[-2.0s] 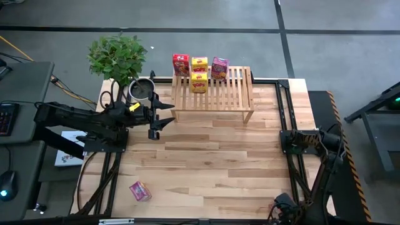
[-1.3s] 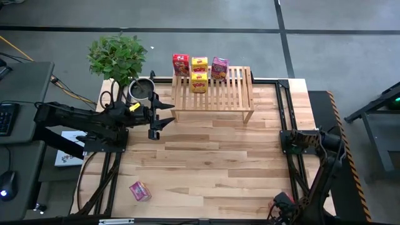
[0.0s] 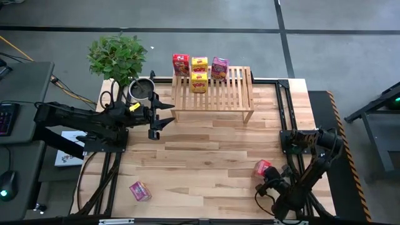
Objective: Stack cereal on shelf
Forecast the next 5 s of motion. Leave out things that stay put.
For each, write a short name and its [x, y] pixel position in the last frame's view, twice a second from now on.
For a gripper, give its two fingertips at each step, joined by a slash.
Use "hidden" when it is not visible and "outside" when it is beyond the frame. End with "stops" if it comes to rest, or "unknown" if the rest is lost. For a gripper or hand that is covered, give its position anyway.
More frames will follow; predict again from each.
robot's right gripper: [263, 173]/[263, 173] [283, 187]/[283, 187] [265, 176]/[272, 175] [253, 167]/[267, 165] [260, 177]/[274, 176] [265, 167]/[278, 165] [260, 167]/[271, 159] [274, 174]/[272, 160] [279, 176]/[271, 164] [276, 170]/[265, 161] [273, 171]/[261, 164]

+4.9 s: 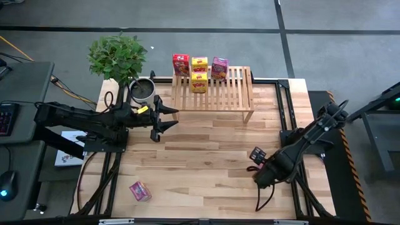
red cereal box: [263, 169] hidden hidden hidden [223, 106] [238, 76] [238, 74] [236, 74] [237, 75] [239, 83] [233, 106]
robot's right gripper: [273, 171]/[261, 162] [272, 172]/[260, 164] [272, 171]/[262, 164] [262, 177]/[256, 173] [233, 111]/[232, 104] [248, 80]/[250, 73] [247, 82]/[248, 75] [245, 81]/[246, 75] [242, 81]/[244, 73] [244, 83]/[245, 76] [239, 107]/[238, 100]

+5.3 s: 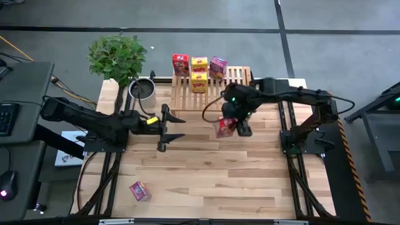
red cereal box: [225, 127] [214, 128] [212, 126] [210, 124] [207, 120] [198, 114] [181, 104] [176, 89] [181, 78] stops
robot's left gripper: [186, 122]/[185, 134] [206, 123]/[207, 137] [206, 118]/[208, 132] [205, 121]/[206, 127] [201, 118]/[203, 124] [196, 112]/[198, 118] [173, 102]/[175, 108] [171, 84]/[173, 88] [177, 77]/[180, 81] [176, 76]/[180, 82] [169, 74]/[175, 80]
robot's right gripper: [229, 128]/[227, 121] [217, 131]/[216, 124] [213, 132]/[211, 124] [214, 130]/[212, 122] [213, 127]/[211, 118] [226, 119]/[225, 107] [234, 117]/[234, 106] [231, 119]/[230, 108] stops

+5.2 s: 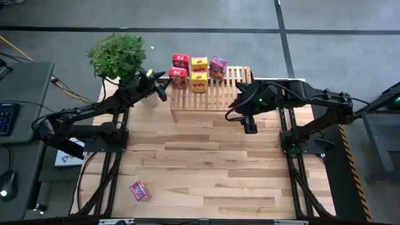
purple cereal box: [140, 191] [140, 191] [140, 191] [140, 191] [140, 191] [140, 191] [141, 192] [141, 192] [143, 192] [145, 189] [158, 182]
robot's left gripper: [166, 73]/[171, 79] [167, 75]/[172, 81] [164, 82]/[169, 89] [175, 115]/[174, 125] [172, 159]/[167, 169] [154, 195]/[146, 204] [146, 196]/[138, 203] [145, 190]/[136, 198] [147, 189]/[139, 197] [153, 186]/[149, 196] [157, 182]/[156, 188]
robot's right gripper: [230, 119]/[229, 108] [229, 118]/[228, 107] [232, 117]/[231, 106] [232, 117]/[231, 106] [232, 116]/[231, 106] [232, 116]/[231, 105] [231, 112]/[233, 102] stops

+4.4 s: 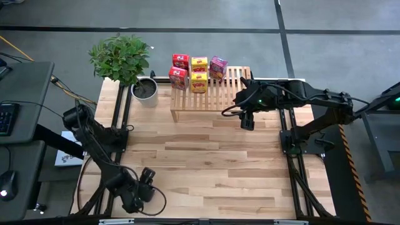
purple cereal box: [143, 191] [154, 184] [174, 173] [189, 158] [198, 156] [199, 154] [199, 153] [200, 153] [201, 153] [204, 151] [219, 133]
robot's left gripper: [152, 187]/[146, 197] [155, 183]/[153, 190] [180, 173]/[179, 178] [193, 161]/[194, 165] [198, 154]/[198, 158] [201, 151]/[201, 156] [201, 151]/[201, 156] [201, 151]/[202, 156] [202, 150]/[203, 159] [193, 149]/[193, 159] [179, 140]/[179, 149]
robot's right gripper: [231, 112]/[233, 102] [231, 112]/[233, 102] [239, 134]/[239, 125] [218, 157]/[217, 147] [214, 156]/[213, 146] [210, 154]/[209, 143] [204, 157]/[204, 144] [200, 160]/[200, 147] [201, 158]/[201, 151] [210, 157]/[209, 151] [220, 153]/[219, 146]

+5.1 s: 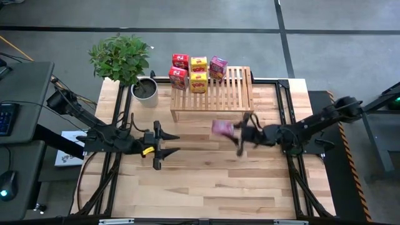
purple cereal box: [223, 128] [225, 89] [223, 84] stops
robot's right gripper: [221, 134]/[222, 128] [222, 96]/[226, 91] [218, 92]/[222, 88] [223, 85]/[227, 81] [218, 91]/[222, 87] [219, 91]/[221, 87] [214, 90]/[218, 85] [214, 90]/[218, 84] [213, 88]/[217, 82] [214, 89]/[217, 82] [215, 91]/[218, 84]

